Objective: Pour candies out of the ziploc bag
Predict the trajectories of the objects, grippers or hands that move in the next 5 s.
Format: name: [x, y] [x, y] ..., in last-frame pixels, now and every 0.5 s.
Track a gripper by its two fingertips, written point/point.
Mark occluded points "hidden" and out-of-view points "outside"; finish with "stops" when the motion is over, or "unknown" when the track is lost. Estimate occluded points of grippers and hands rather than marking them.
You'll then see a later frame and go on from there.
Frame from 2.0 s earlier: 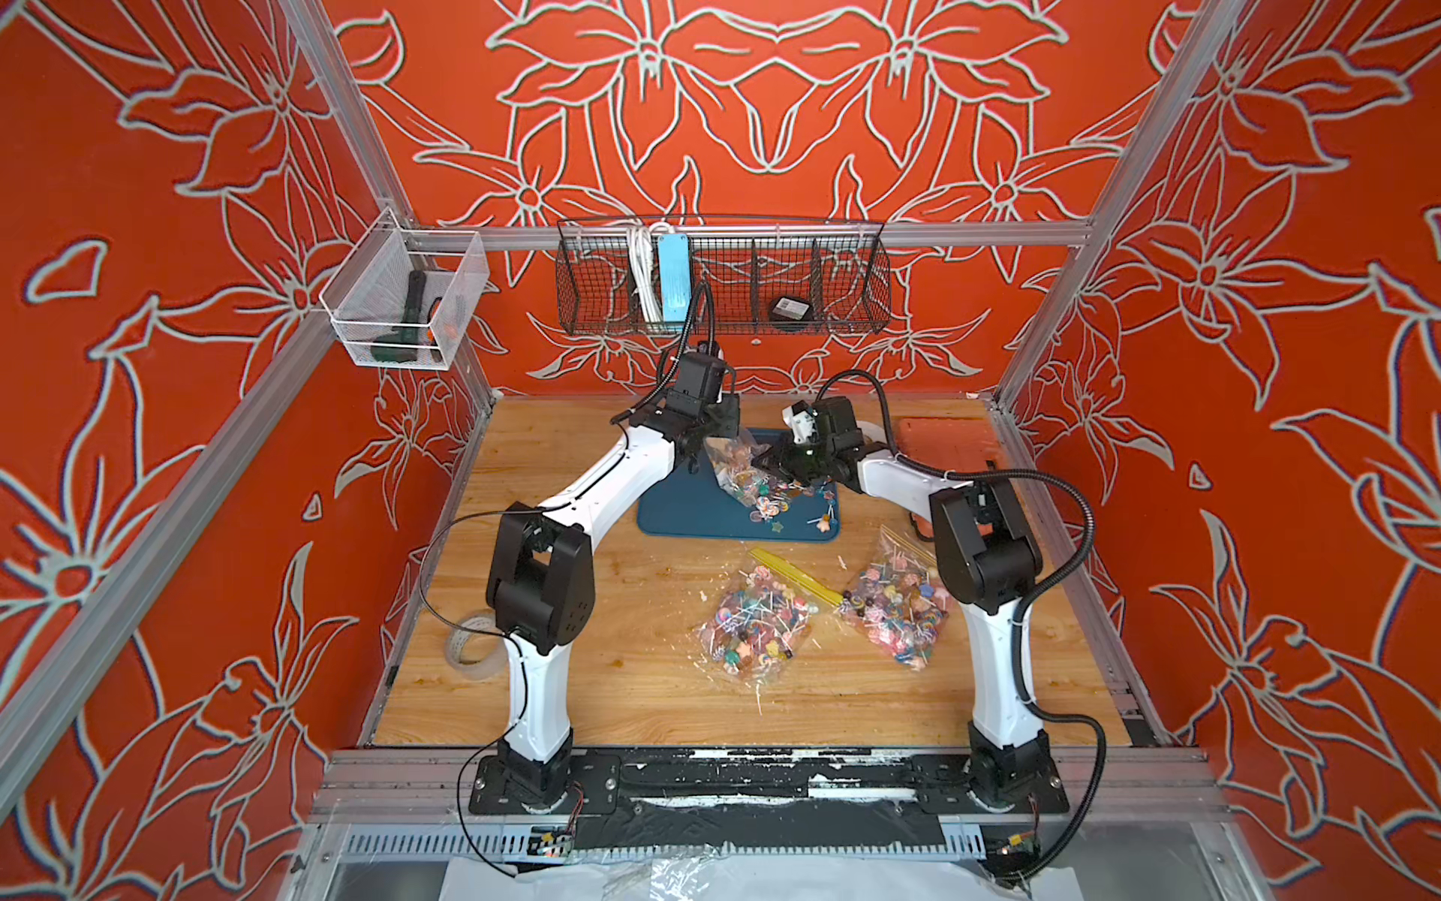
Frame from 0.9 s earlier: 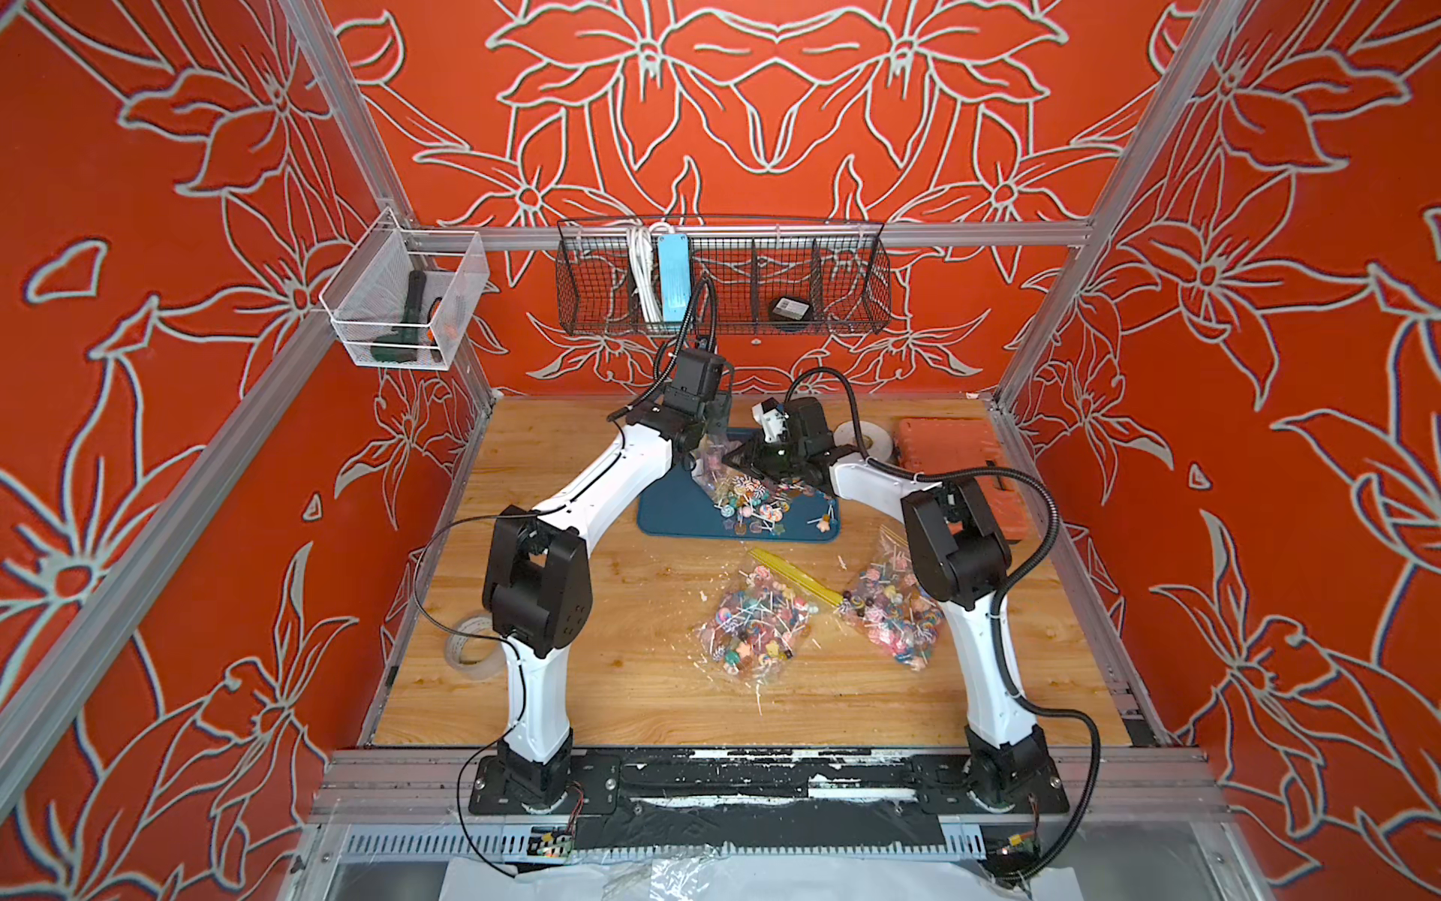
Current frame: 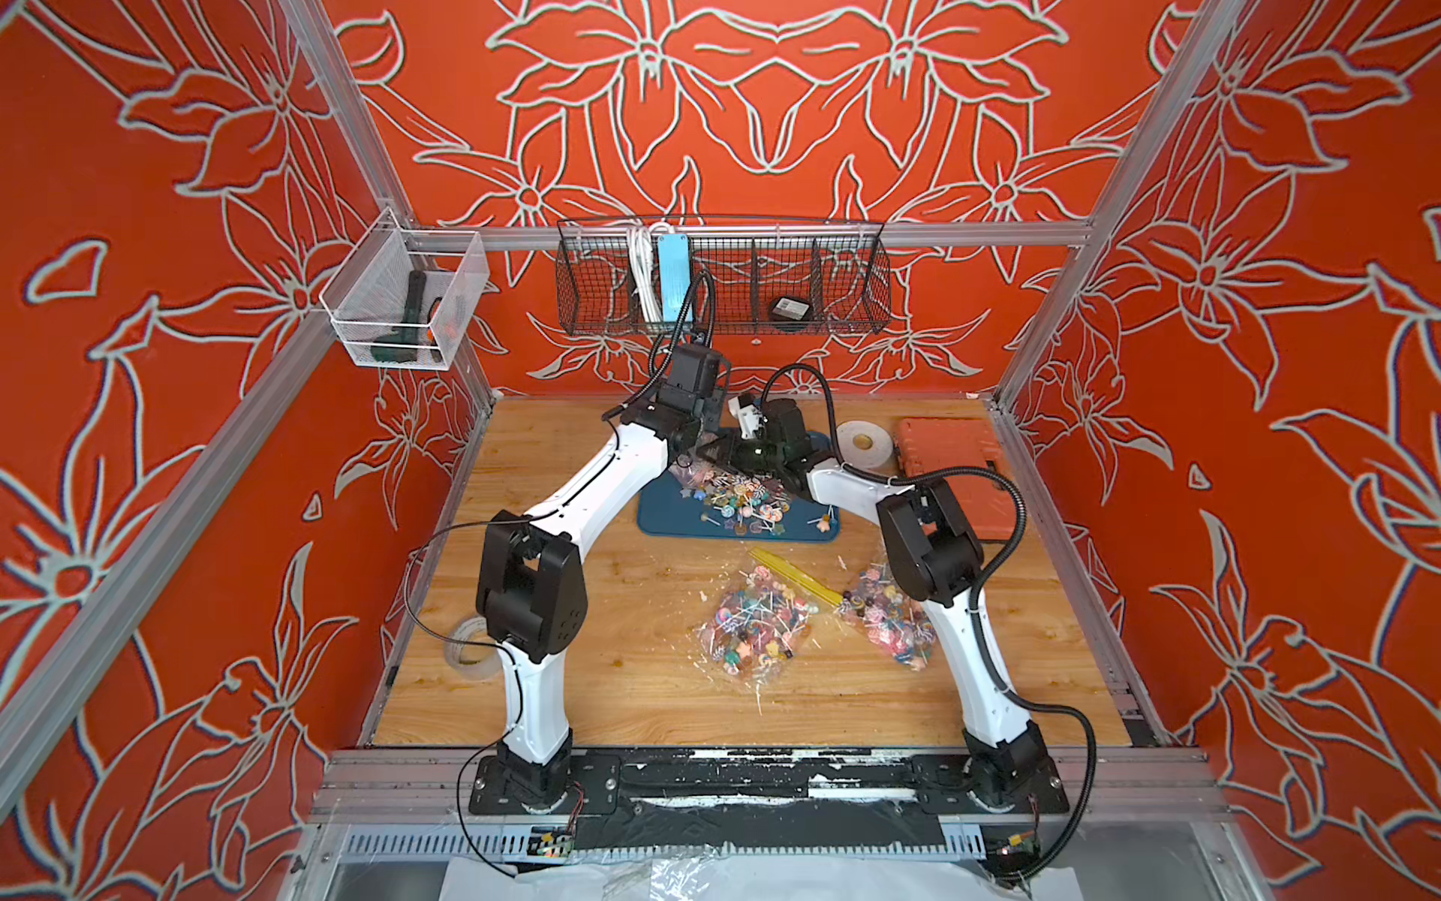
clear ziploc bag: [709, 471] [701, 467] [691, 464] [680, 464] [642, 475] [605, 485] [567, 496] stops
left gripper: [689, 448]/[698, 448] [683, 449]/[692, 449] [676, 450]/[684, 450] [657, 455]/[666, 455] [627, 470]/[639, 469] [596, 485]/[612, 482] [565, 500]/[585, 496] [603, 504]/[623, 497] [640, 508]/[661, 499] [682, 582]/[695, 567] [719, 677]/[721, 653]
right gripper: [698, 450]/[702, 457] [693, 445]/[698, 454] [689, 441]/[694, 450] [687, 446]/[691, 453] [703, 484]/[713, 496] [720, 523]/[735, 538] [736, 561]/[757, 581] [767, 574]/[788, 595] [798, 587]/[818, 609] [819, 621]/[837, 639] [830, 660]/[842, 672]

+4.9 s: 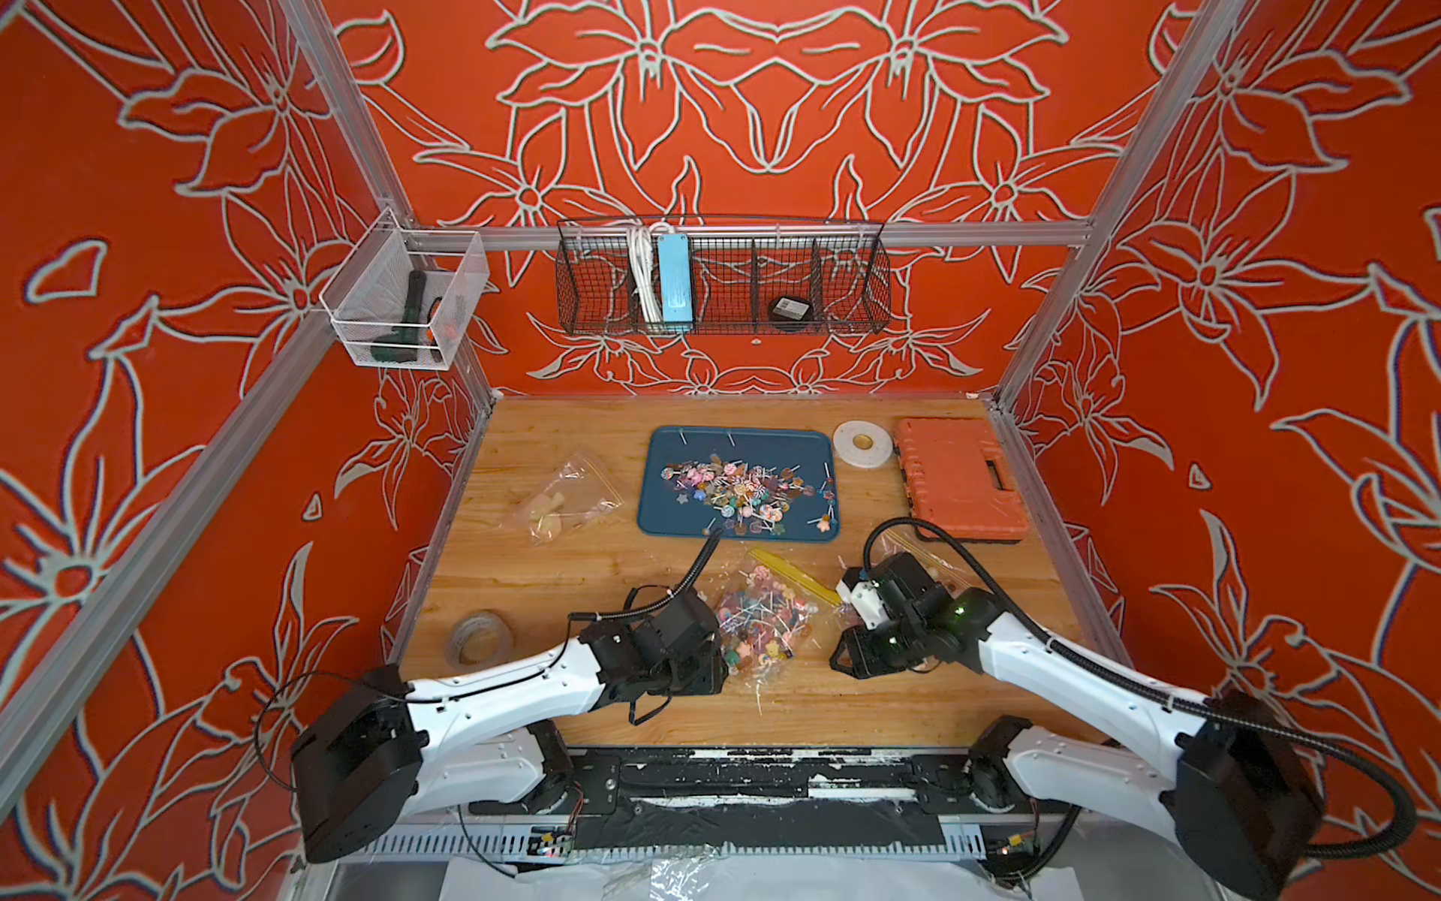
candy bag with yellow zipper: [759, 617] [759, 617] [761, 610] [736, 608] [715, 607] [712, 608] [710, 609] [705, 611] [695, 614] stops
left gripper: [718, 680]/[720, 655] [723, 662]/[723, 642] [723, 644]/[723, 635] [682, 617]/[682, 608] [666, 593]/[675, 585] [717, 605]/[730, 592] [763, 621]/[772, 607] [769, 629]/[775, 619] [757, 641]/[764, 632] stops
right gripper: [831, 660]/[844, 671] [824, 662]/[835, 673] [824, 662]/[835, 673] [822, 660]/[833, 671] [822, 659]/[834, 670] [823, 636]/[833, 647] [812, 619]/[821, 631] [803, 618]/[811, 628] [806, 619]/[813, 628] stops

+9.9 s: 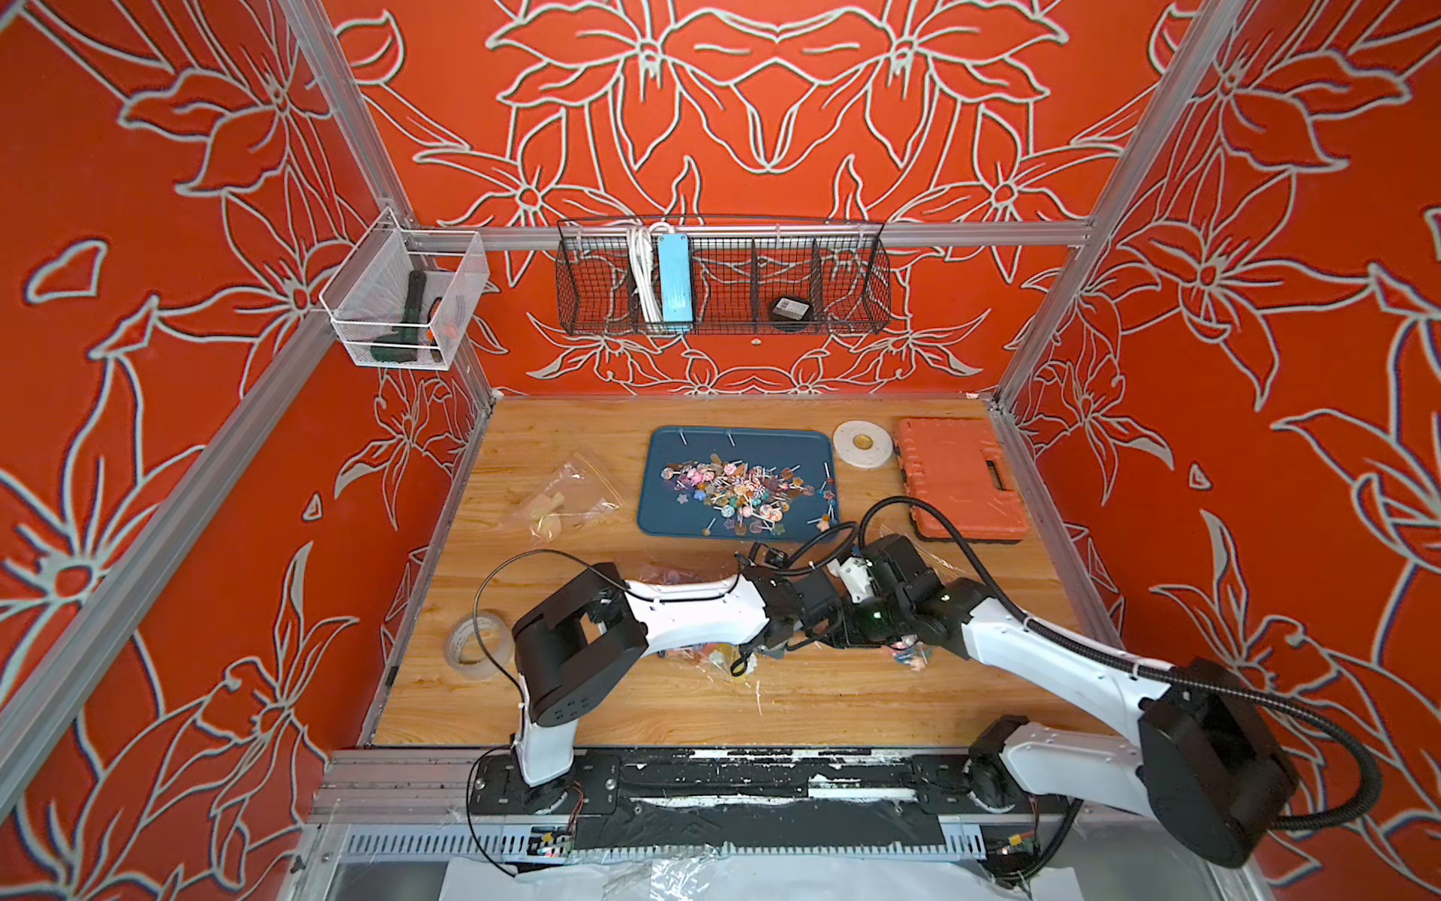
left gripper: [765, 644]/[772, 635] [765, 646]/[772, 637] [765, 646]/[772, 637] [764, 646]/[770, 637] [761, 645]/[768, 636] [759, 644]/[765, 635] [744, 642]/[751, 633] [736, 642]/[743, 633] stops
right gripper: [819, 631]/[826, 640] [819, 631]/[826, 640] [819, 631]/[826, 640] [811, 631]/[818, 640] [801, 631]/[807, 640] [790, 631]/[797, 640] [767, 625]/[774, 634] [754, 617]/[761, 626] [750, 615]/[757, 624] [750, 609]/[757, 618] [750, 603]/[757, 612]

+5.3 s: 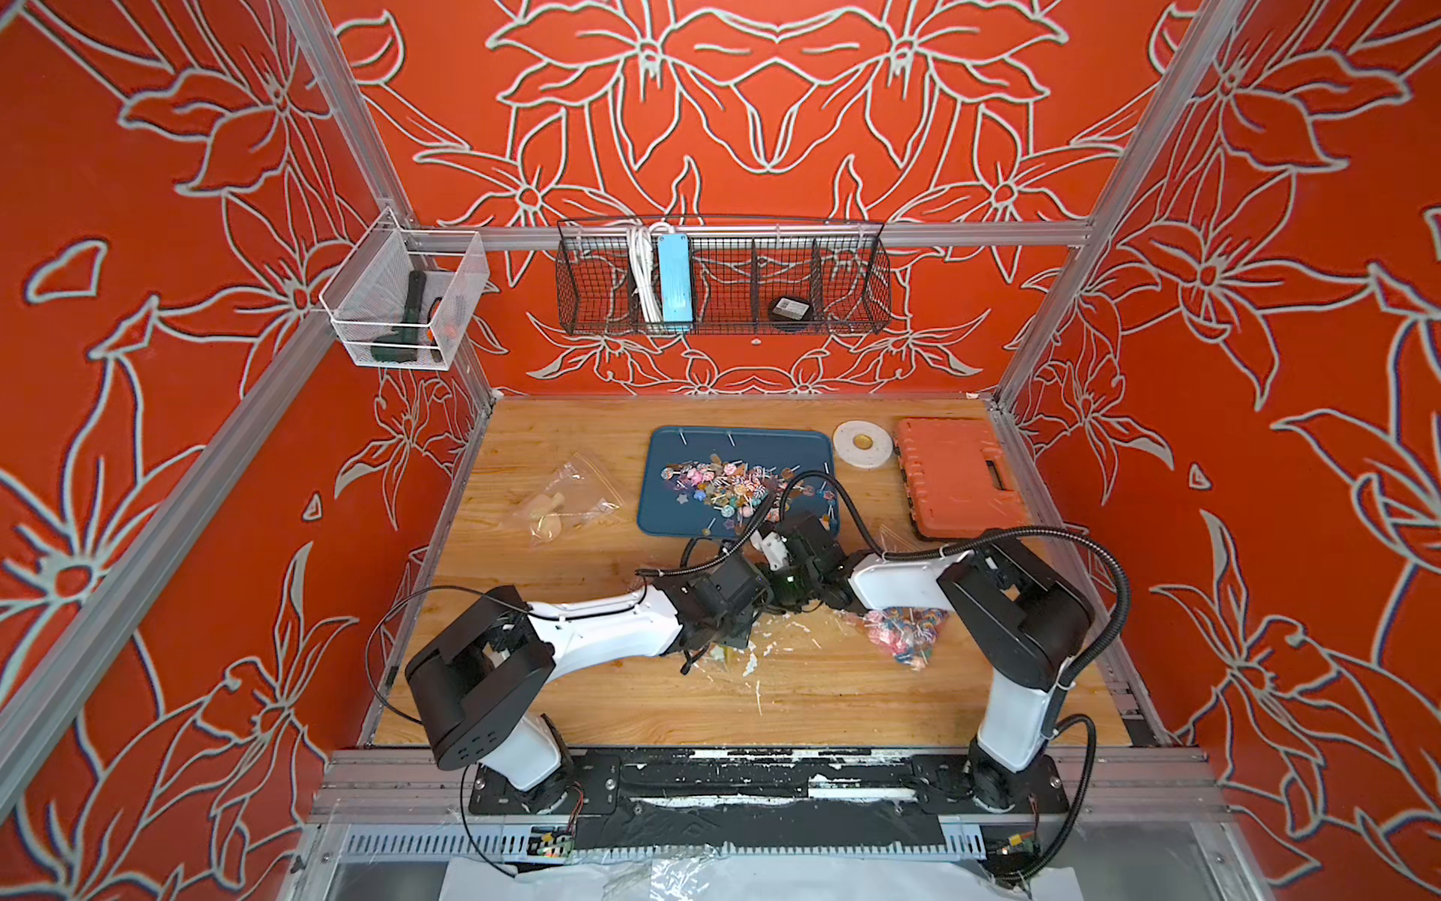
left gripper: [729, 640]/[736, 631] [730, 640]/[737, 631] [731, 640]/[738, 631] [731, 638]/[738, 629] [730, 635]/[737, 626] [730, 631]/[736, 622] [727, 619]/[734, 610] [727, 607]/[734, 598] [729, 606]/[738, 597] [738, 621]/[747, 612] [735, 627]/[744, 618]

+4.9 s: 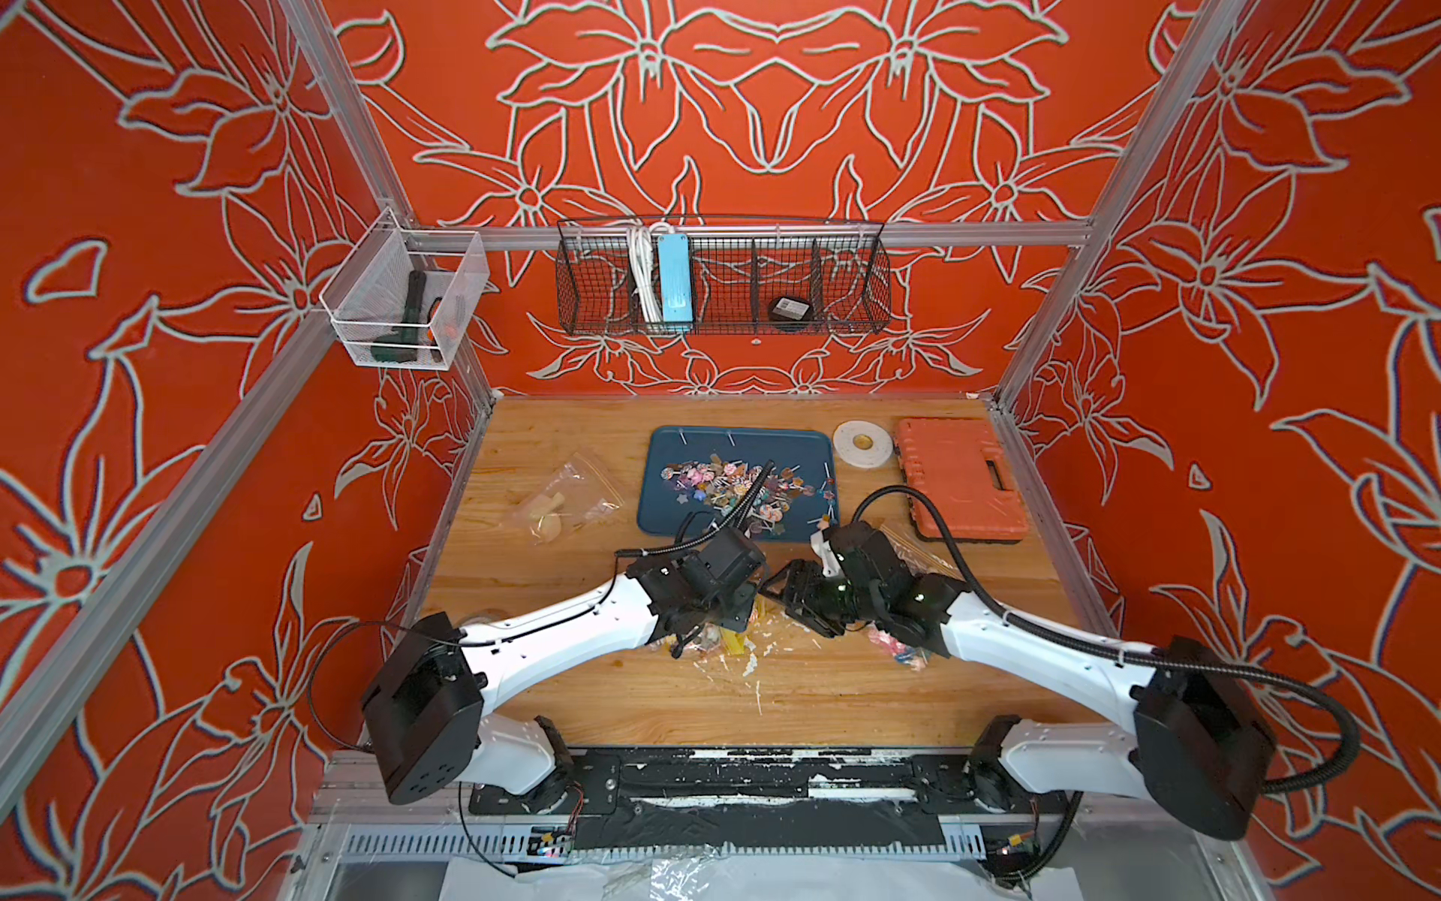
left gripper: [736, 626]/[745, 617] [729, 628]/[741, 619] [716, 624]/[729, 613] [655, 617]/[666, 601] stops
right gripper: [759, 586]/[786, 613] [754, 565]/[765, 608] [739, 579]/[759, 615] [734, 608]/[754, 624] stops

